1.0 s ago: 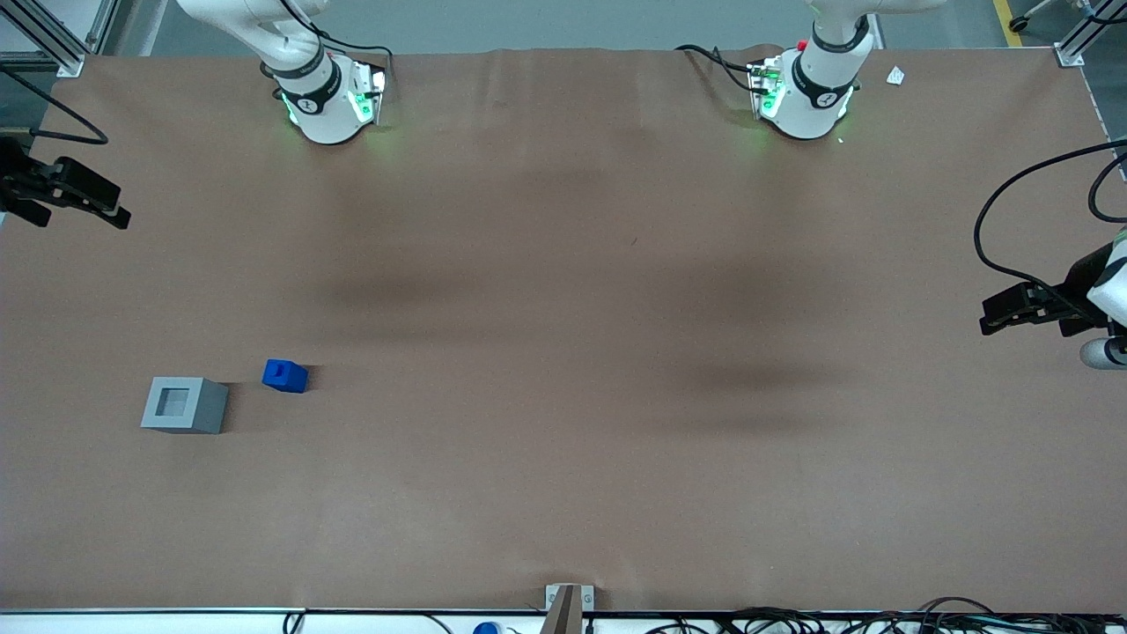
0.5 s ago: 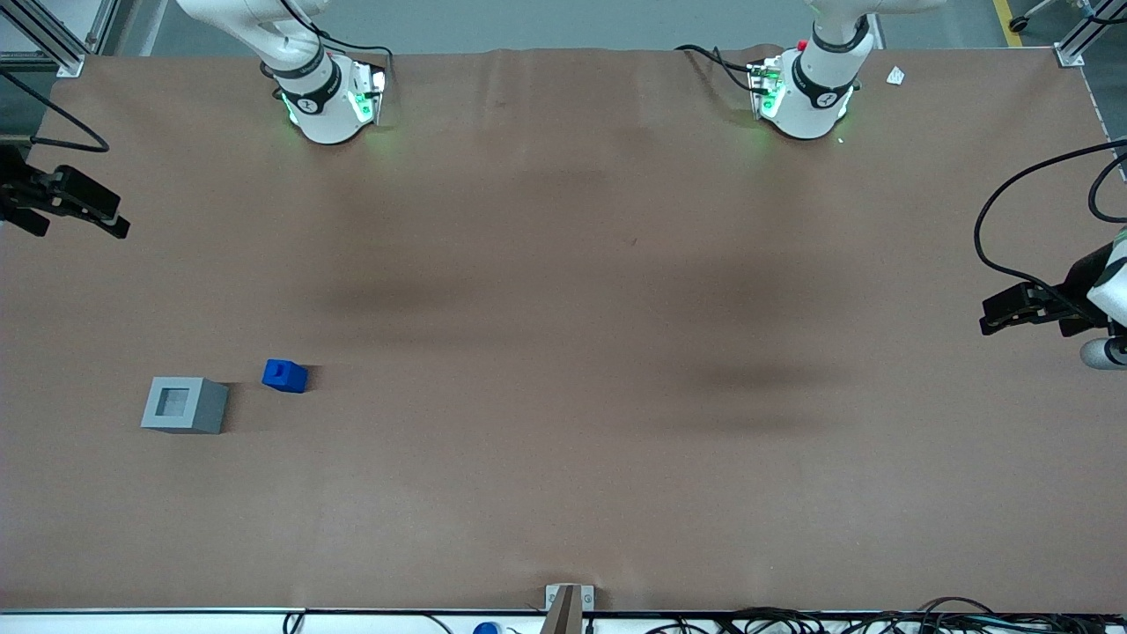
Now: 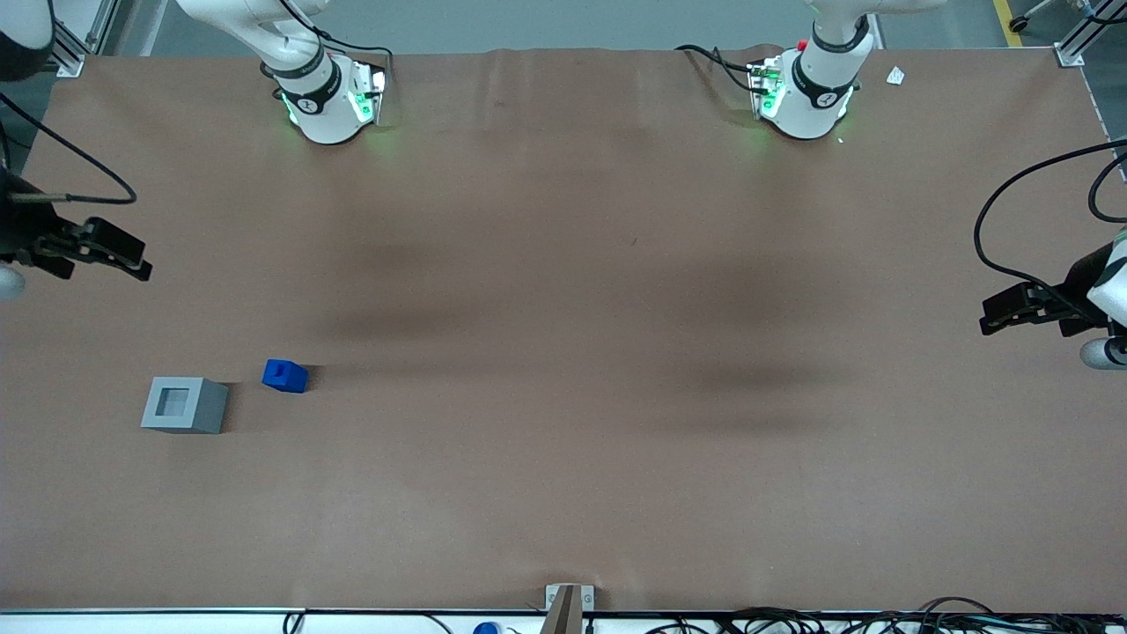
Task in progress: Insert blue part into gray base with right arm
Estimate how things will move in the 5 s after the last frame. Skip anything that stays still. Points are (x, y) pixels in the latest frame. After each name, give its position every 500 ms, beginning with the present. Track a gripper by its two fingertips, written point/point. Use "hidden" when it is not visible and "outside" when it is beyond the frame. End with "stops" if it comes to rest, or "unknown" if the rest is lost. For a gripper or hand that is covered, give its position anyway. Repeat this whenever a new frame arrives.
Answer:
blue part: (285, 375) (285, 375) (285, 375) (285, 375) (285, 375) (285, 375) (285, 375) (284, 375) (275, 374) (223, 379) (173, 385)
gripper: (74, 273)/(146, 273) (137, 318)/(201, 319) (196, 337)/(251, 340) (230, 355)/(280, 358) (245, 366)/(292, 369) (248, 371)/(292, 374) (258, 370)/(294, 373) (264, 370)/(292, 371) (263, 368)/(288, 370) (210, 365)/(238, 368) (144, 381)/(174, 383)

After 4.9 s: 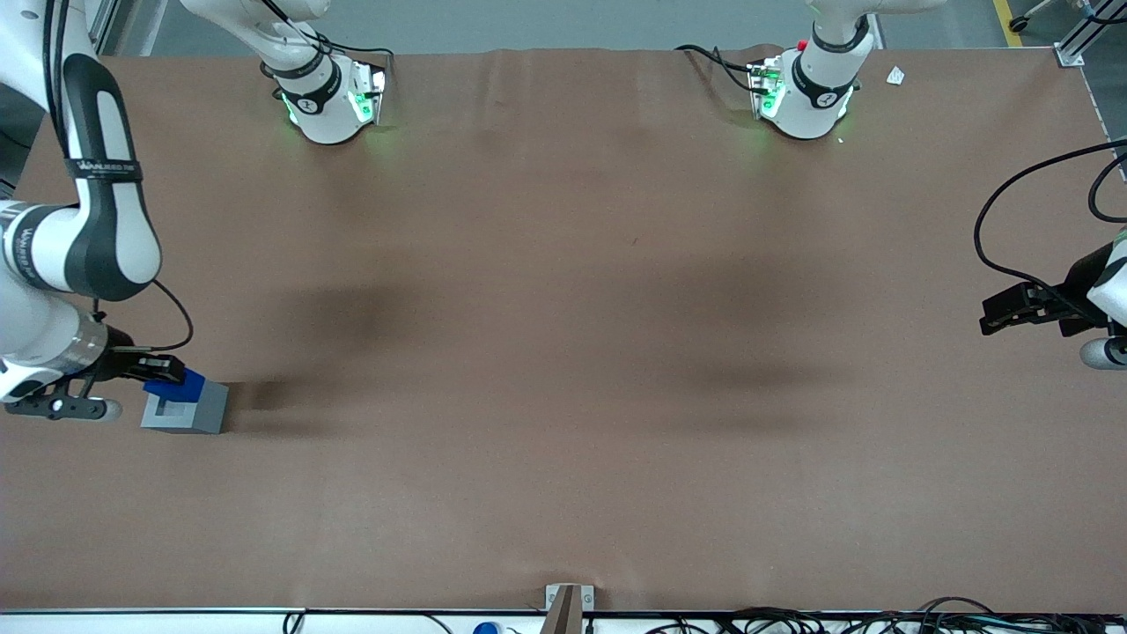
gripper: (154, 377)/(184, 379) (142, 390)/(172, 391) (137, 388)/(166, 389) (138, 391)/(166, 392) (136, 394)/(164, 395) (138, 394)/(167, 395) (141, 394)/(169, 394) (137, 393)/(173, 394) (115, 392)/(168, 394) (51, 360)/(114, 360) (43, 289)/(113, 292)

